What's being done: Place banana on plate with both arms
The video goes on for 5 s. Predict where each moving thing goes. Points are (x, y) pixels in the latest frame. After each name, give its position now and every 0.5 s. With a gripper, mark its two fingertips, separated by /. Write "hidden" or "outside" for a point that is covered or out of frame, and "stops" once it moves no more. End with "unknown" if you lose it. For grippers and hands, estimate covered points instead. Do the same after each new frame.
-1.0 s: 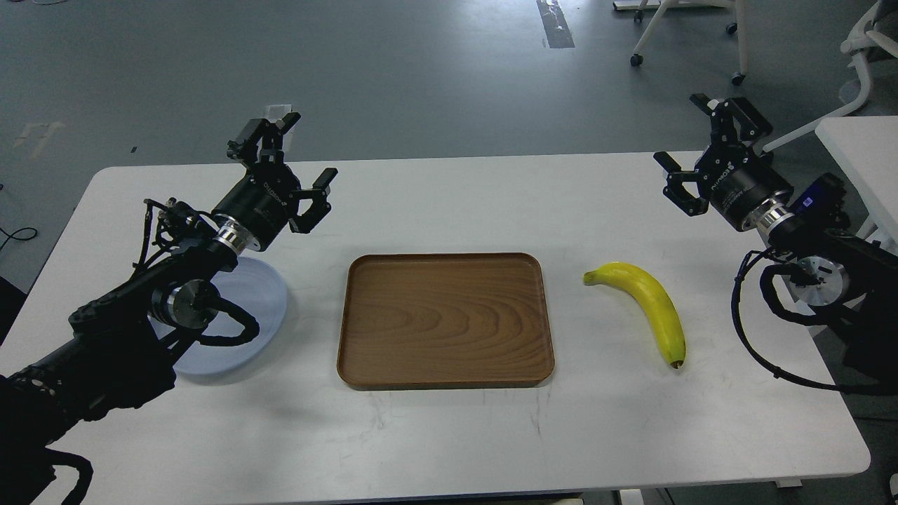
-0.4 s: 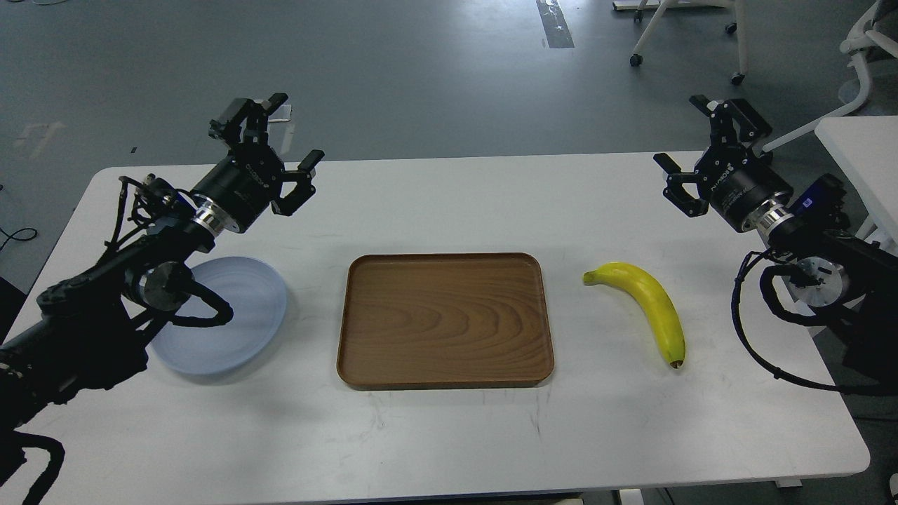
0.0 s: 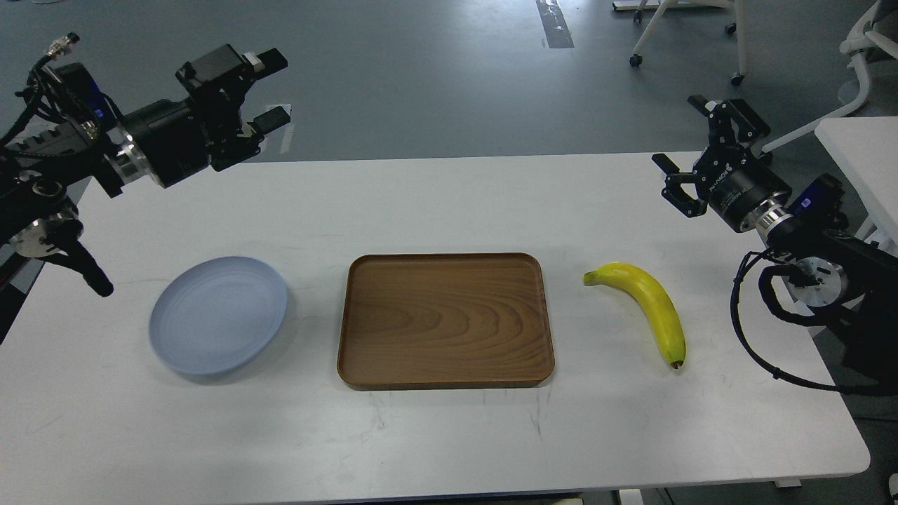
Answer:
light blue plate: (219, 316) (219, 316) (219, 316) (219, 316) (219, 316) (241, 296) (356, 250) (432, 298) (436, 304) stops
robot's left gripper: (279, 53)/(285, 106) (247, 259)/(205, 247) (181, 296)/(134, 292) (177, 312)/(135, 310) (162, 311)/(162, 311) (177, 264)/(177, 264) (326, 207)/(326, 207) (393, 257)/(393, 257) (396, 271)/(396, 271) (413, 277)/(374, 261) (421, 192)/(386, 202)

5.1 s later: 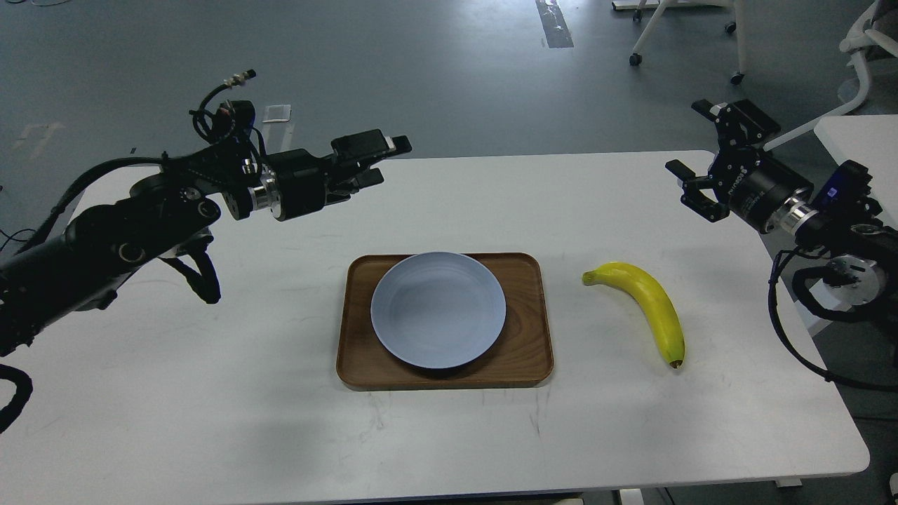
yellow banana: (648, 302) (648, 302) (648, 302) (648, 302) (645, 290) (622, 274) (519, 258) (453, 281) (446, 284) (445, 293) (445, 293)
robot's left gripper: (413, 154)/(386, 179) (379, 96)/(367, 140) (374, 97)/(362, 141) (373, 101)/(361, 144) (372, 101)/(360, 144) (374, 100)/(362, 144) (372, 97)/(361, 141) (374, 96)/(363, 140) (368, 94)/(357, 138) (367, 93)/(357, 138) (321, 61)/(336, 117)
robot's right gripper: (701, 101)/(672, 156) (641, 192)/(675, 208) (638, 285)/(679, 267) (635, 307)/(675, 288) (652, 312)/(659, 308) (637, 272)/(643, 268) (513, 261)/(519, 256) (455, 288)/(463, 283) (444, 293)/(463, 284) (429, 287)/(469, 271) (579, 88)/(582, 137)

